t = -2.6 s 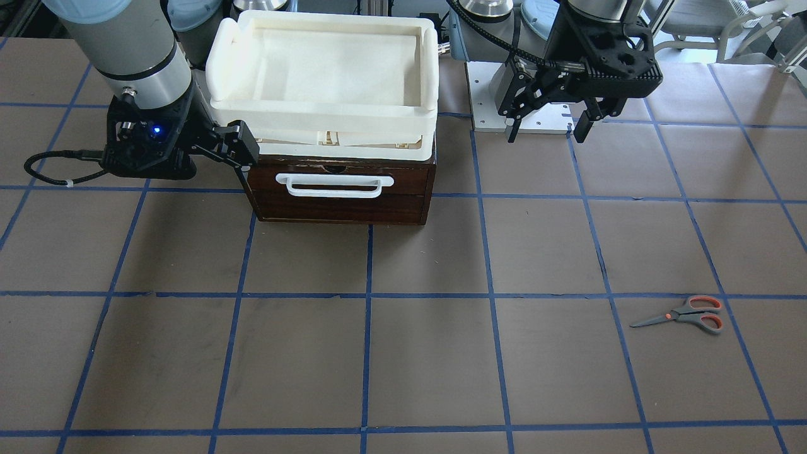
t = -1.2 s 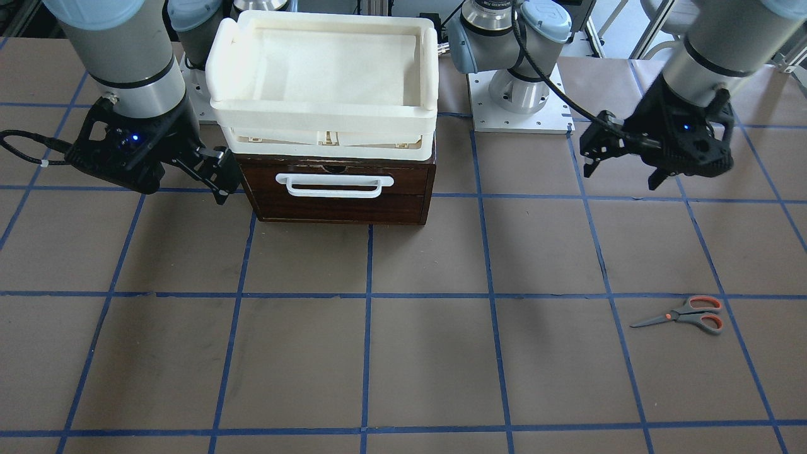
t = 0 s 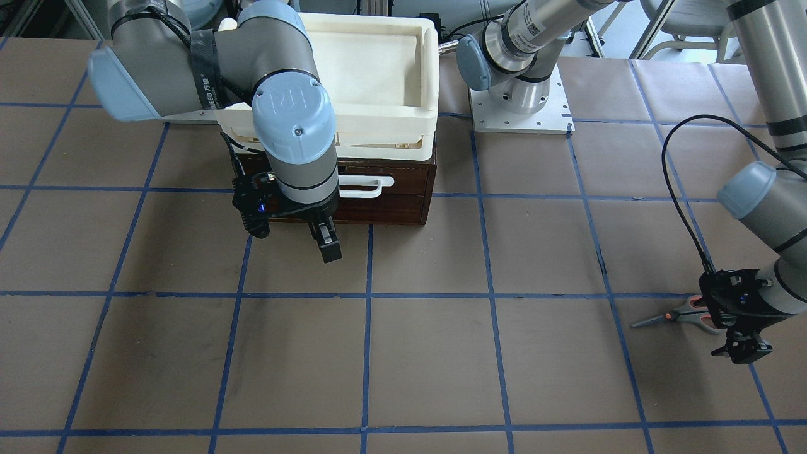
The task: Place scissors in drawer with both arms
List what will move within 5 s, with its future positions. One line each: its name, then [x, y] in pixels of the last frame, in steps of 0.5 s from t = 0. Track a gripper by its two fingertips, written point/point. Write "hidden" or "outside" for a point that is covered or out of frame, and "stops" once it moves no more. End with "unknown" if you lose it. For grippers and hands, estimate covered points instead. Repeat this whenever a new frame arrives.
robot's left gripper: [714, 351]/[696, 306] [696, 347]/[687, 304] [692, 341]/[684, 299] [689, 341]/[680, 300] [687, 337]/[680, 299] [686, 334]/[678, 298] [681, 331]/[675, 300] [675, 325]/[671, 304] [674, 321]/[672, 307] [681, 321]/[678, 307] [690, 316]/[686, 302]
robot's right gripper: [326, 246]/[310, 200] [330, 247]/[323, 200] [330, 243]/[328, 195] [330, 241]/[331, 193] [328, 236]/[331, 187] [329, 231]/[331, 183] [330, 233]/[332, 186] [332, 233]/[334, 186] [333, 231]/[335, 184] [336, 237]/[337, 191] [340, 252]/[339, 206]

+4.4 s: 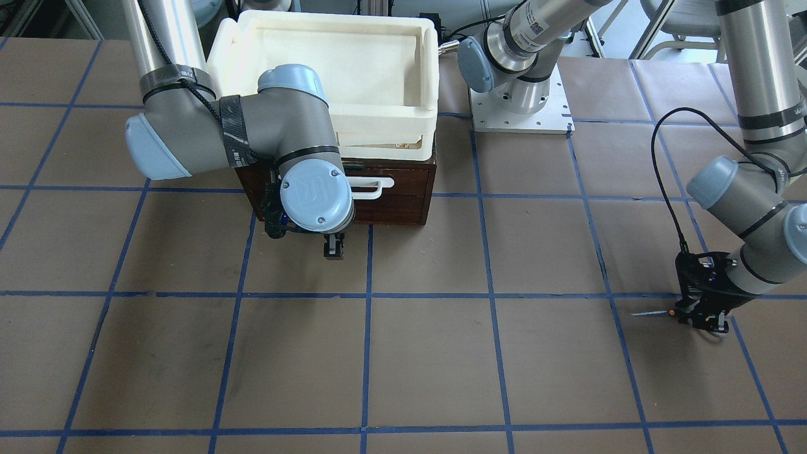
grey and orange scissors: [688, 315] [697, 312] [686, 290] [673, 266] [639, 233] [594, 195] [577, 183] [568, 180] [560, 177] [546, 173] [542, 172]
wooden drawer with white handle: [340, 153] [339, 159] [338, 168] [337, 176] [335, 186] [333, 196] [333, 201] [331, 209] [329, 217] stops
robot's left gripper: [679, 321]/[677, 307] [689, 318]/[686, 304] [693, 309]/[689, 294] [676, 285]/[672, 269] [623, 229]/[619, 213] [579, 197]/[576, 180] [564, 190]/[560, 173] [555, 186]/[551, 169] [548, 184]/[545, 168] [535, 181]/[531, 164] [533, 180]/[529, 164]
robot's right gripper: [335, 234]/[336, 188] [340, 250]/[339, 203] [341, 262]/[339, 214] [343, 277]/[339, 229] [340, 288]/[335, 239] [336, 304]/[331, 255] [333, 314]/[328, 264] [330, 322]/[325, 271] [328, 330]/[323, 279] [329, 339]/[323, 288] [328, 339]/[322, 287]

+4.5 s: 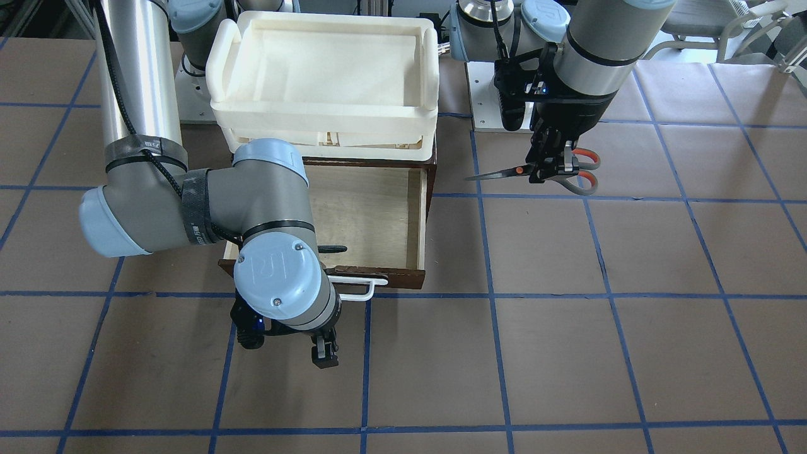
grey and orange scissors: [545, 173] [542, 172] [539, 171] [511, 179] [460, 195] [410, 211] [392, 215] [375, 219] [361, 223] [360, 225] [361, 229]
robot's left gripper: [534, 181]/[531, 164] [533, 180]/[529, 164] [531, 179]/[528, 163] [497, 183]/[494, 166] [438, 200]/[438, 183] [397, 219]/[399, 203] [379, 225]/[380, 208] [356, 223]/[356, 207] [351, 226]/[352, 211] stops
robot's right gripper: [329, 339]/[323, 288] [328, 338]/[322, 287] [324, 321]/[317, 267] [302, 291]/[273, 243] [217, 246]/[170, 206] [198, 205]/[133, 184] [218, 195]/[152, 182] [221, 186]/[151, 182] [215, 186]/[143, 184] [208, 185]/[136, 184] [209, 182]/[138, 179]

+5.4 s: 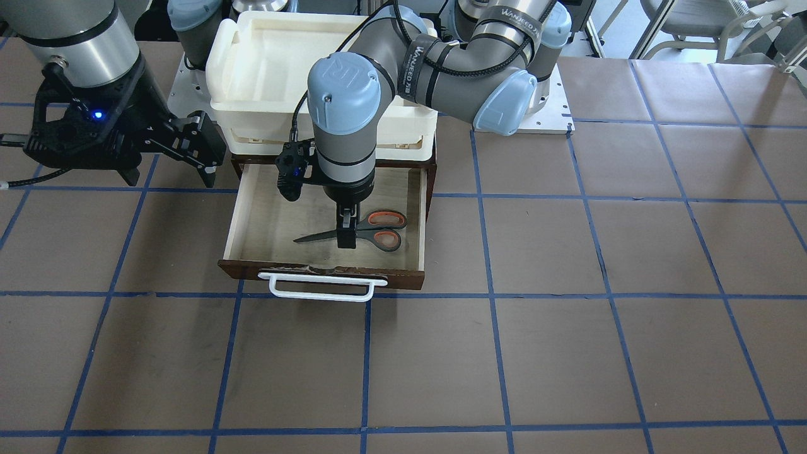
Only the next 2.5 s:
robot's left gripper: [349, 240]/[351, 199] [383, 223]/[374, 175] [499, 209]/[456, 165] [562, 182]/[499, 165] [568, 163]/[507, 159] [574, 162]/[513, 160]

